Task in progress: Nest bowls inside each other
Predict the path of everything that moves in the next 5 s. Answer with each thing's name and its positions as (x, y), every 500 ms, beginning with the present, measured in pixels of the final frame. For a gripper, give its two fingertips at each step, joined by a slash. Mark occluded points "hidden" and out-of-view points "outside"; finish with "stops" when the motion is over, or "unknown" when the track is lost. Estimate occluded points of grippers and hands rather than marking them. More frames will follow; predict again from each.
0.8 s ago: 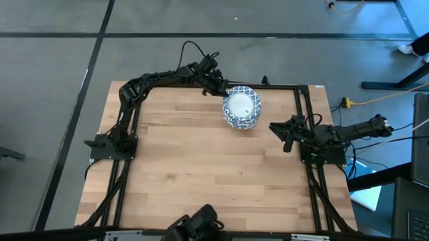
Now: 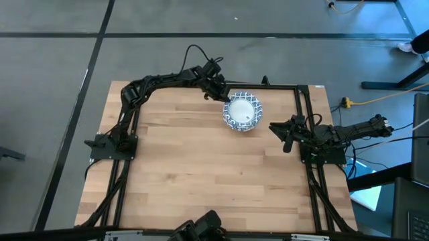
robot's left gripper: (230, 101)/(230, 101) (228, 101)/(231, 101) (226, 98)/(230, 98) (228, 71)/(230, 73) (213, 76)/(214, 82) (195, 105)/(196, 111) (184, 115)/(185, 120) (178, 117)/(179, 122) (174, 119)/(176, 124) (174, 121)/(176, 126) (173, 125)/(175, 130)

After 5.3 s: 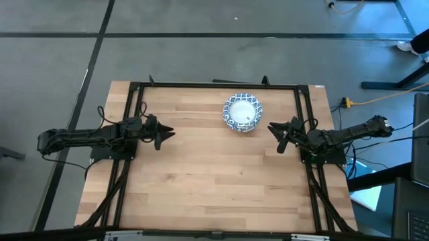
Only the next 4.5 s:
robot's left gripper: (174, 129)/(175, 133) (174, 130)/(175, 134) (174, 130)/(175, 134) (174, 130)/(175, 134) (172, 121)/(174, 125) stops
robot's right gripper: (268, 127)/(270, 124) (268, 127)/(270, 124) (268, 127)/(270, 124) (268, 127)/(270, 124) (275, 116)/(278, 114) stops

